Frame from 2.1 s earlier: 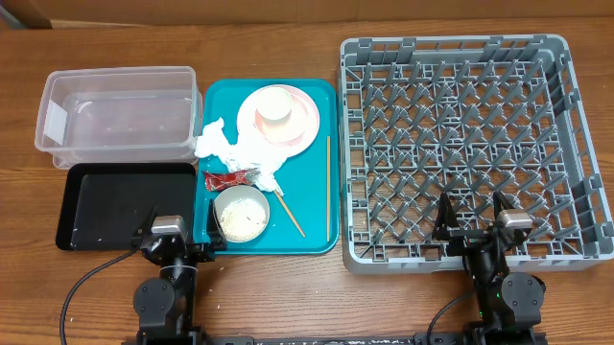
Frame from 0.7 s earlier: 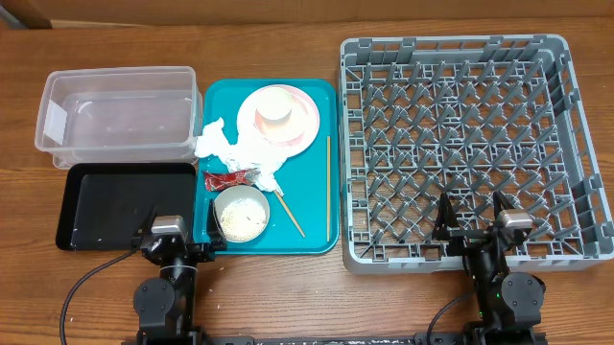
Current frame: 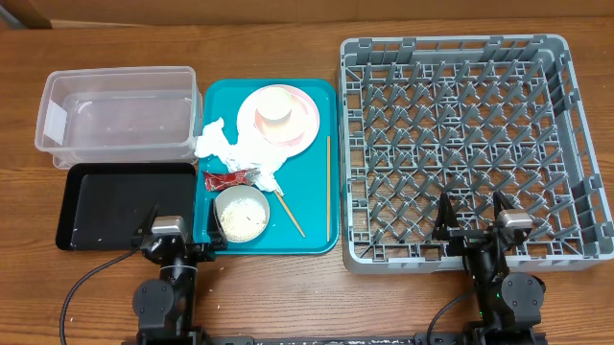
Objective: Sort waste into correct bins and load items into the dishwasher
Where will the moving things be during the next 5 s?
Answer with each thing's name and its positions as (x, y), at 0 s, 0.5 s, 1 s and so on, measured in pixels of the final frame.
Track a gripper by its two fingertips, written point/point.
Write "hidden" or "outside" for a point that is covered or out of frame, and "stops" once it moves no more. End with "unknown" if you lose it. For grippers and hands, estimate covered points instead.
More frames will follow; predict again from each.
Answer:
red wrapper: (231, 178) (231, 178) (231, 178) (231, 178) (231, 178) (231, 178) (233, 177) (236, 176) (244, 167) (235, 132) (179, 103)
robot's left gripper: (160, 203)/(212, 200) (163, 194)/(217, 198) (187, 153)/(235, 149) (200, 163)/(219, 154) (208, 195)/(222, 179) (221, 195)/(233, 180) (229, 185)/(239, 172) (231, 183)/(238, 174) (238, 178)/(238, 178) (238, 154)/(238, 154) (172, 100)/(172, 100)

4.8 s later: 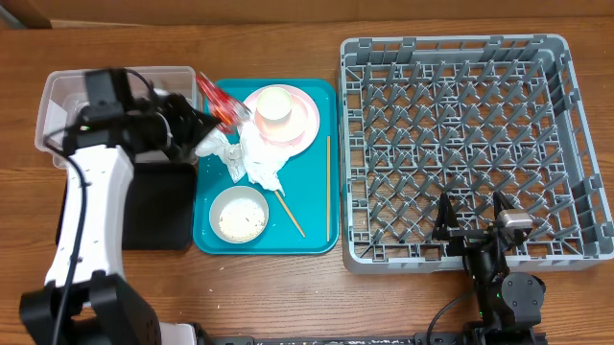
red wrapper: (222, 103) (129, 103) (135, 119) (140, 131) stops
robot's left gripper: (218, 120)/(218, 119) (135, 120)/(135, 120) (120, 142)/(137, 110) (142, 122)/(148, 116) (223, 156)/(239, 151) (234, 155)/(250, 152) (240, 158)/(243, 158) (228, 149)/(229, 149) (220, 153)/(226, 151) (219, 160)/(231, 156) (223, 157)/(229, 155)

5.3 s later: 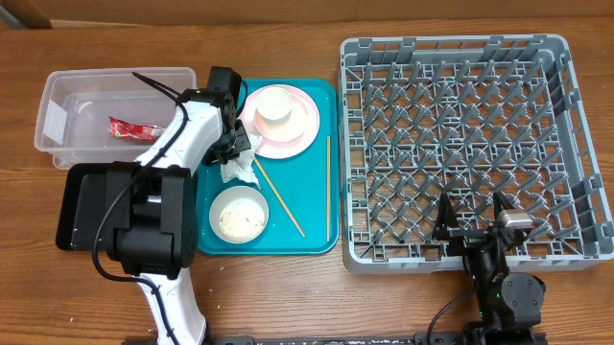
crumpled white napkin: (235, 155) (227, 126) (184, 106) (154, 113) stops
robot's left gripper: (226, 156)/(226, 156) (218, 121)/(218, 121) (157, 98)/(157, 98) (139, 106)/(139, 106) (133, 122)/(159, 103) (190, 131)/(190, 131) (276, 183)/(277, 183) (269, 211)/(271, 212) (267, 212)/(274, 213) (264, 208)/(273, 209) (260, 222)/(268, 223)

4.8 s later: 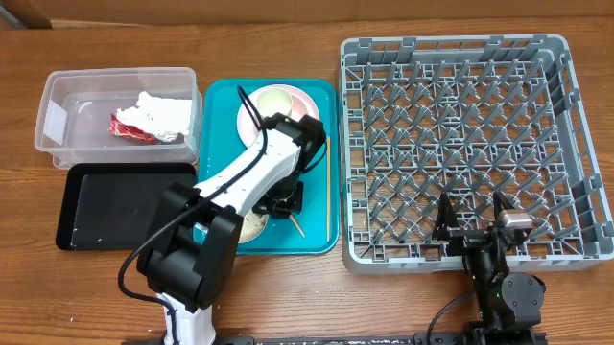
grey bowl: (239, 215) (238, 214) (230, 199) (212, 187) (181, 179) (149, 171) (129, 166) (126, 166) (125, 166) (135, 177) (162, 191)
white rice: (241, 220) (240, 219) (231, 205) (216, 198) (188, 201) (161, 205) (142, 208) (136, 212) (131, 215) stops
robot's left gripper: (261, 217)/(270, 218) (266, 220)/(266, 220) (266, 213)/(266, 213) (216, 177)/(216, 177) (149, 156)/(149, 156) (147, 158)/(147, 158) (119, 168)/(119, 168) (116, 163)/(116, 163) (120, 165)/(119, 165) (130, 174)/(130, 174) (159, 176)/(159, 176)

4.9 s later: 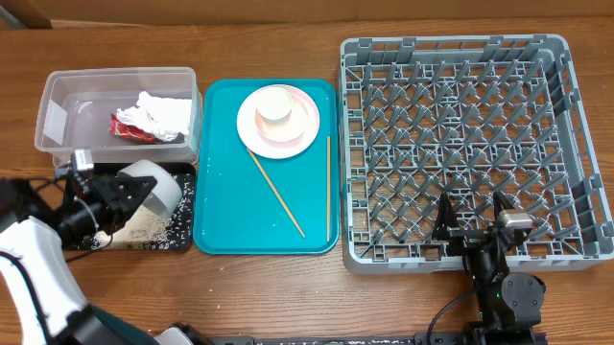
grey bowl: (152, 189) (204, 201) (248, 214) (239, 218) stops
robot's left gripper: (154, 180)/(154, 180) (228, 181)/(228, 181) (281, 218)/(282, 218) (268, 223)/(268, 223) (266, 221)/(266, 221) (264, 221)/(267, 222) (258, 213)/(261, 213) (246, 161)/(246, 161) (217, 171)/(217, 171) (236, 197)/(253, 188) (225, 167)/(225, 167)

